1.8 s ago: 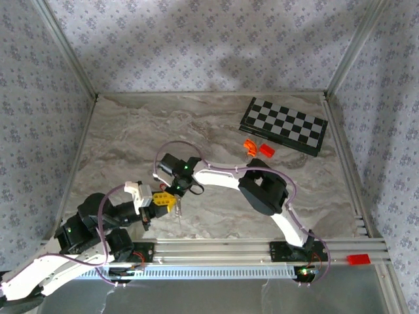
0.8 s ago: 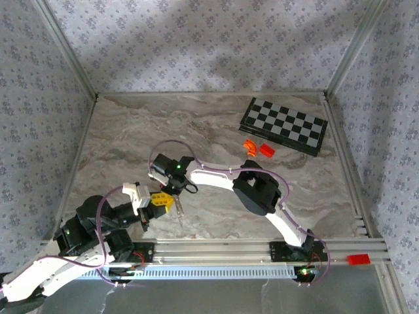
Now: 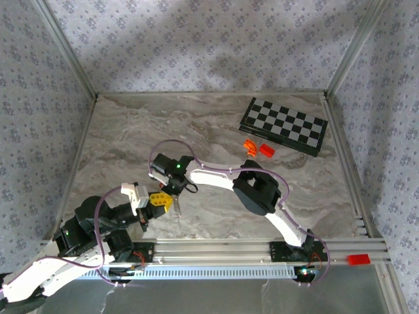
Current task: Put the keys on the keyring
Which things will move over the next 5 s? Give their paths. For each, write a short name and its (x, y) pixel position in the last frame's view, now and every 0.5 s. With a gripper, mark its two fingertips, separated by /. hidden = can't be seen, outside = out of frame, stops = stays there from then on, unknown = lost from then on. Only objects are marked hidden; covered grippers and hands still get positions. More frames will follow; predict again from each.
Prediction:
metal keyring plate with rings: (177, 209) (177, 208) (181, 205) (185, 200) (189, 201) (196, 203) stops
key with red tag: (162, 186) (185, 186) (212, 194) (225, 200) (227, 200) (226, 200) (226, 200) (225, 200) (227, 200) stops
robot's left gripper: (173, 198)/(173, 198) (172, 197)/(172, 197) (178, 195)/(178, 195) (183, 187)/(183, 187) (188, 190)/(188, 190) (192, 193)/(192, 193) stops
robot's right gripper: (172, 191)/(173, 191) (190, 186)/(190, 186) (223, 198)/(224, 198) (234, 207)/(235, 206) (237, 205)/(247, 202) (232, 201)/(240, 198) (230, 203)/(236, 200) (231, 203)/(235, 202) (232, 203)/(234, 203) (233, 201)/(233, 201) (228, 193)/(228, 193)

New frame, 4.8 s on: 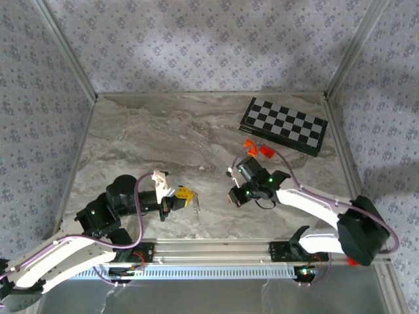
metal keyring plate with rings: (196, 205) (196, 207) (201, 207) (204, 205) (206, 203) (207, 202) stops
key with red tag: (234, 201) (221, 196) (217, 191) (216, 193) (215, 194) (214, 194) (213, 194) (212, 191) (212, 189) stops
robot's left gripper: (193, 194)/(193, 194) (194, 196)/(194, 196) (199, 197)/(199, 197) (204, 192)/(204, 192) (205, 189)/(205, 189) (206, 189)/(206, 189) (206, 188)/(206, 188) stops
robot's right gripper: (231, 197)/(231, 197) (224, 190)/(224, 190) (219, 187)/(219, 187) (217, 190)/(217, 190) (218, 192)/(218, 192) (216, 189)/(216, 189) (215, 190)/(215, 190) (215, 188)/(215, 188) (215, 185)/(215, 185) stops

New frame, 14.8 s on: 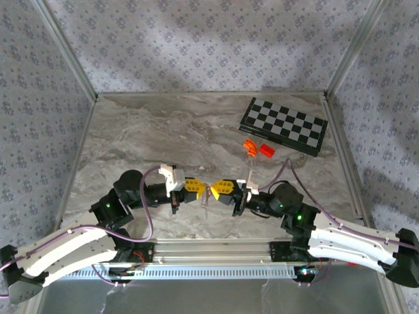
key with red tag: (209, 191) (209, 192) (209, 192) (208, 193) (208, 194) (208, 196) (208, 198) (209, 201) (210, 201) (212, 198) (213, 194)
robot's left gripper: (205, 186)/(205, 186) (205, 187)/(205, 187) (205, 187)/(205, 187) (205, 188)/(205, 188) (205, 189)/(205, 189) (206, 191)/(206, 191) (206, 193)/(206, 193) (207, 194)/(207, 194) (208, 192)/(208, 192) (210, 188)/(210, 188) (211, 181)/(211, 181)
robot's right gripper: (212, 187)/(212, 187) (211, 188)/(211, 188) (211, 188)/(211, 188) (209, 189)/(210, 189) (210, 190)/(210, 190) (210, 193)/(210, 192) (210, 195)/(210, 195) (211, 198)/(211, 198) (214, 198)/(214, 198) (214, 195)/(215, 194) (216, 196)/(217, 192)

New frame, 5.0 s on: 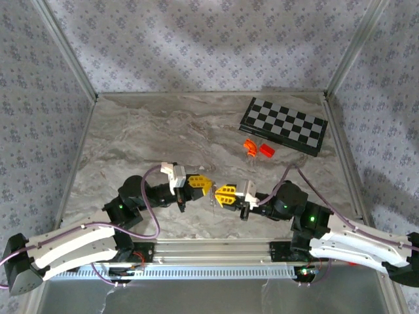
metal keyring plate with rings: (213, 198) (211, 202) (210, 204) (210, 205) (210, 204) (211, 205) (213, 212) (211, 217) (195, 214) (188, 213) (186, 214)
key with red tag: (213, 194) (212, 197) (212, 199) (211, 200) (212, 200) (213, 201) (217, 209) (212, 217) (177, 222) (163, 224) (162, 224)
robot's left gripper: (211, 181)/(211, 181) (209, 185)/(209, 185) (210, 190)/(210, 190) (210, 191)/(210, 191) (210, 191)/(210, 191) (206, 186)/(208, 191) (206, 189)/(207, 195) (209, 191)/(209, 191) (202, 185)/(202, 185) (183, 186)/(184, 187) (166, 178)/(167, 178)
robot's right gripper: (216, 196)/(216, 192) (223, 194)/(224, 189) (214, 196)/(215, 191) (213, 196)/(214, 191) (213, 194)/(213, 193) (214, 191)/(214, 191) (213, 193)/(213, 192) (211, 195)/(211, 195) (223, 192)/(228, 183) (215, 200)/(225, 186) (189, 217)/(194, 203)

